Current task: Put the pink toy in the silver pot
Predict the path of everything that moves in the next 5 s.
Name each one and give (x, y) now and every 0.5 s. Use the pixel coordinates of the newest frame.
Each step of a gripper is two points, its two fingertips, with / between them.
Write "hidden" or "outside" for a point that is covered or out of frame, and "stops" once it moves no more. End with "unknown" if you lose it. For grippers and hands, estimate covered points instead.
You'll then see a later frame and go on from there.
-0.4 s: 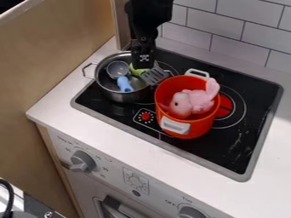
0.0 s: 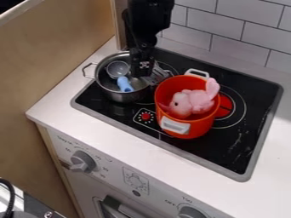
black robot gripper: (142, 76)/(139, 66) (166, 81)/(162, 72) (189, 87)/(186, 77) (213, 92)/(209, 83) (208, 102)/(204, 91) (195, 113)/(192, 100) (190, 117)/(187, 103) (195, 109)/(192, 97) (195, 109)/(192, 97) (193, 109)/(191, 98) (191, 109)/(189, 99)

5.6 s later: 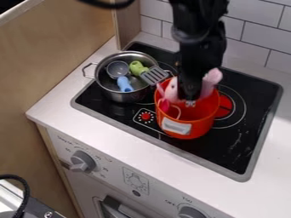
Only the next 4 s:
pink plush bunny: (188, 88) (178, 59) (153, 39) (119, 48) (110, 62) (114, 69) (116, 73) stops
black robot gripper: (189, 99)/(189, 91) (179, 66)/(179, 58) (155, 45)/(156, 37) (115, 52)/(121, 45) (103, 62)/(113, 49) (106, 54)/(118, 32) (106, 40)/(121, 13) (108, 36)/(122, 10) (117, 41)/(130, 15)

